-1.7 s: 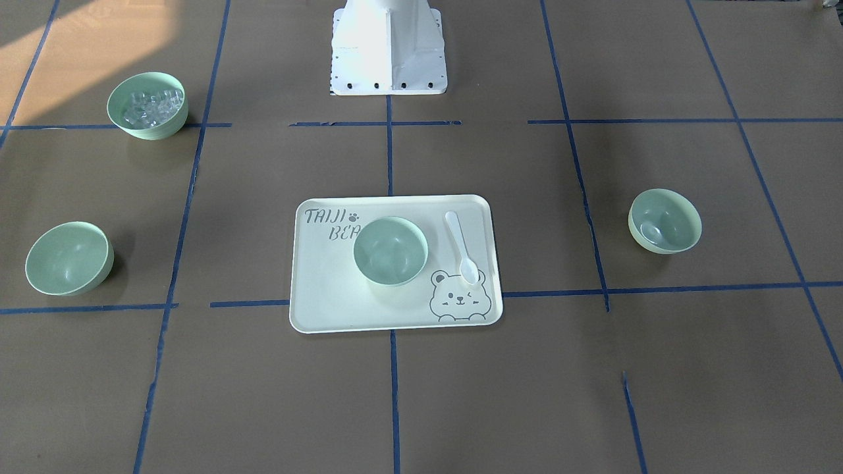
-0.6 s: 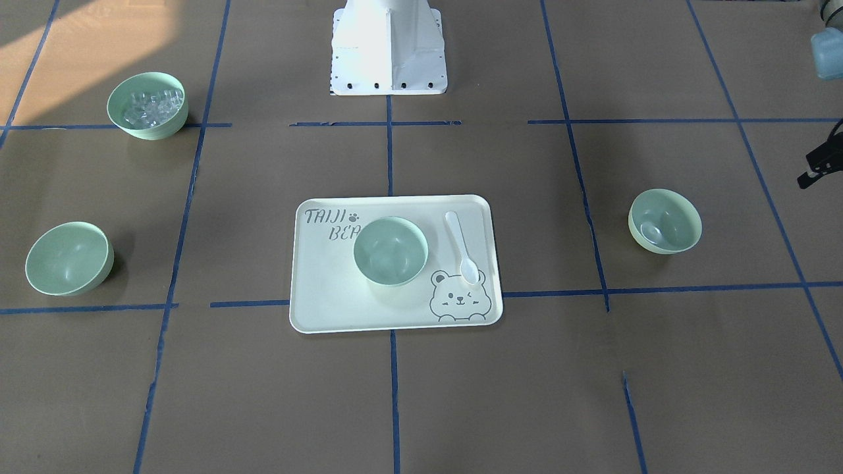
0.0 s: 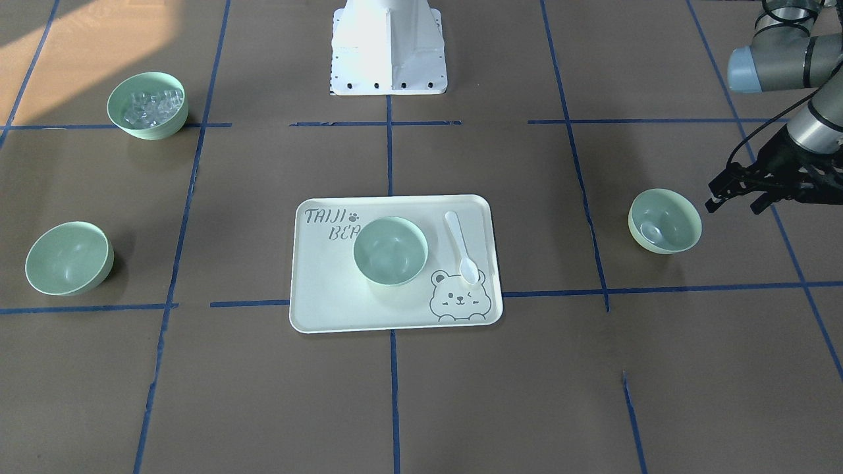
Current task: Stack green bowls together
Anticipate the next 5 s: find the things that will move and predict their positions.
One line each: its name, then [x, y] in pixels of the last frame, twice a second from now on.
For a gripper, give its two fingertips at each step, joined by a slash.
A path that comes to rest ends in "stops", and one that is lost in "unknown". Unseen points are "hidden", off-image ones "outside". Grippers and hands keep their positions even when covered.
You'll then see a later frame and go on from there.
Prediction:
green bowl: [665, 221] [665, 221] [665, 221] [660, 218] [649, 212] [639, 206] [603, 210] [566, 214] [508, 221] [439, 228] [407, 233]
green bowl: [69, 258] [69, 258] [69, 258] [69, 258] [69, 258] [69, 258] [69, 258] [69, 258] [64, 257] [57, 255] [50, 254]
robot's left gripper: [753, 211]/[710, 209] [723, 220]/[682, 219] [712, 224]/[678, 223] [691, 226]/[684, 226] [683, 210]/[681, 210] [668, 205]/[666, 205] [642, 211]/[641, 212] [598, 212]/[596, 213] [538, 215]/[536, 216] [469, 221]/[467, 222] [429, 225]/[427, 225]
robot's right gripper: outside outside outside outside outside outside [36, 267]/outside [55, 261]/[9, 266] [49, 264]/[34, 265] [41, 262]/[39, 262] [18, 263]/[16, 263]

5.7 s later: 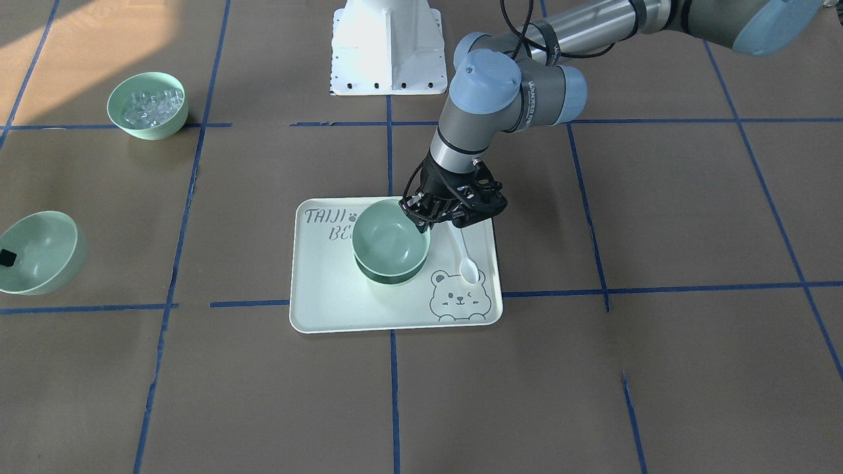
green bowl: [41, 253] [65, 249] [123, 243] [254, 234] [355, 224] [381, 232] [391, 238] [390, 242] stops
robot's left gripper: [425, 227]/[422, 228] [444, 231]/[411, 241] [488, 230]/[444, 241] [561, 221]/[512, 228] [638, 227]/[585, 231] [702, 233]/[646, 236] [709, 234]/[653, 236] [709, 234]/[653, 237] [710, 233]/[654, 235] [769, 227]/[710, 224] outside/[810, 207]
robot's right gripper: [14, 262]/[12, 262] [20, 260]/[18, 261] [94, 251]/[92, 251] [237, 240]/[235, 240] [323, 231]/[320, 231] [355, 239]/[353, 239] [359, 240]/[356, 240] [377, 238]/[348, 240] [356, 242]/[306, 244] [253, 234]/[198, 241] [135, 232]/[75, 245]

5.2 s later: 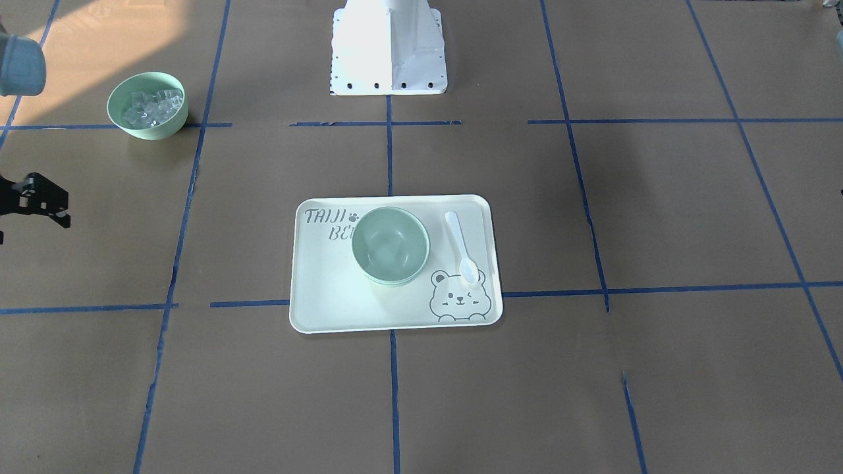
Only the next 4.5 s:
robot's right gripper: [70, 224]/[9, 240] outside outside outside outside stops

